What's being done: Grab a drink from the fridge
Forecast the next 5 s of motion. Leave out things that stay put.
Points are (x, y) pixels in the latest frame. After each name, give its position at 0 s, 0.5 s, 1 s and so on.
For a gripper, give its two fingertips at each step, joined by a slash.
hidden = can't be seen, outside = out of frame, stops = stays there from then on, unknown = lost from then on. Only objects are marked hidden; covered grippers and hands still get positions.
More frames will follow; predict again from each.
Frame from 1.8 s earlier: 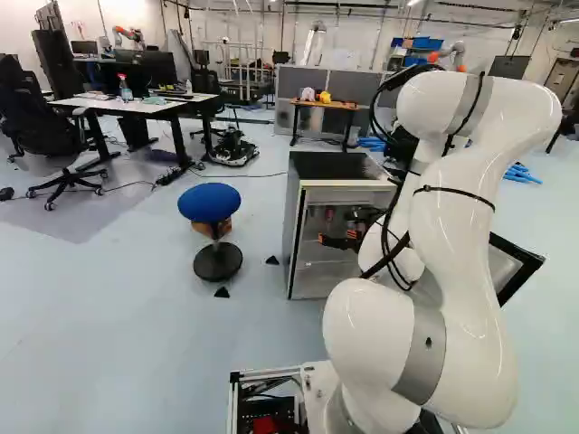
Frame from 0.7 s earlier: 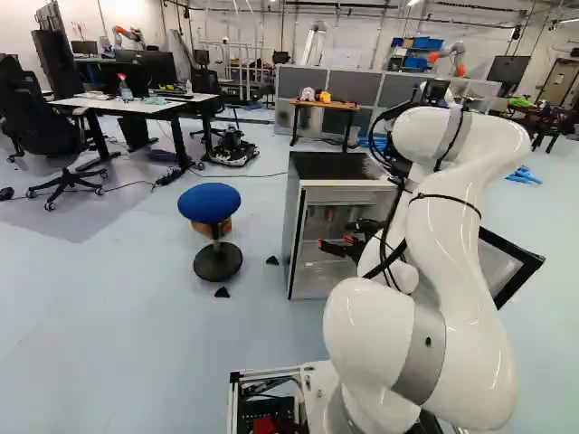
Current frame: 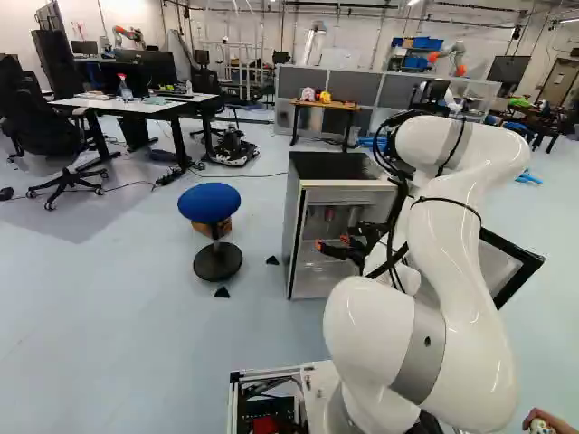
robot's right gripper: (315, 240)/(338, 237) (319, 238)/(342, 234) (320, 232)/(343, 227) (318, 230)/(339, 224) (313, 233)/(334, 226) (311, 231)/(331, 223) (310, 229)/(330, 220) (310, 229)/(329, 221) stops

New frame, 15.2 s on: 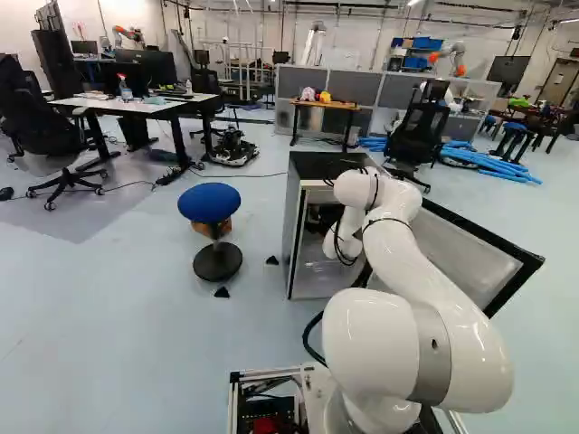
robot's right gripper: (298, 217)/(310, 212) (298, 217)/(310, 212) (298, 217)/(310, 212) (298, 218)/(309, 213) (297, 219)/(309, 214) (297, 219)/(309, 214) (297, 218)/(309, 212) (299, 216)/(306, 213) (299, 218)/(306, 215) (301, 223)/(308, 221) (307, 228)/(315, 226)

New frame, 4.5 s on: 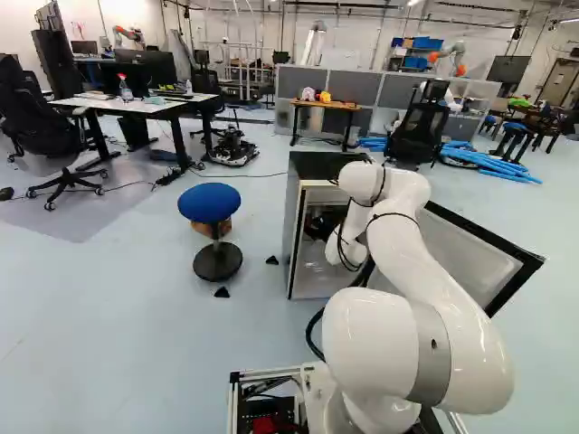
red drink can: (318, 222) (322, 224) (326, 227) (331, 229) (339, 230) (349, 232) (359, 233) (365, 233) (365, 228) (367, 220) (369, 211)
robot's right gripper: (301, 223)/(308, 221) (307, 228)/(315, 226) (315, 228)/(323, 227) (323, 229)/(332, 228) (331, 230)/(340, 230) (340, 231)/(350, 231) (350, 233)/(361, 233) (357, 233)/(368, 233) (356, 227)/(366, 226) (358, 219)/(369, 218) (359, 210)/(370, 209)

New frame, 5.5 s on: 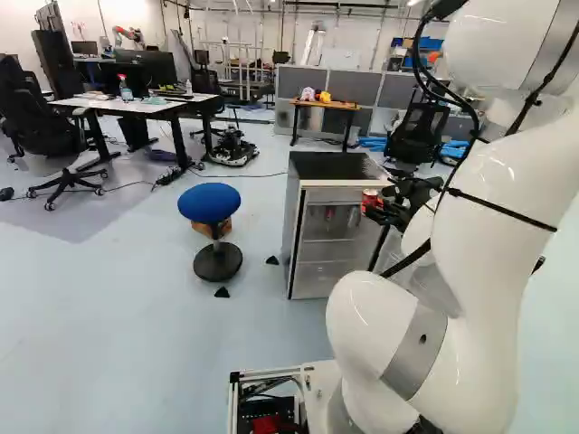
red drink can: (370, 203) (374, 196) (377, 188) (376, 180) (373, 174) (372, 165) (373, 156) stops
robot's right gripper: (361, 203)/(372, 201) (365, 198)/(376, 195) (369, 188)/(381, 185) (367, 181)/(379, 178) (364, 175)/(375, 172) (364, 165)/(375, 162) (365, 155)/(377, 151) (364, 151)/(375, 148) (365, 151)/(376, 148) (363, 153)/(374, 151) (359, 155)/(371, 154)

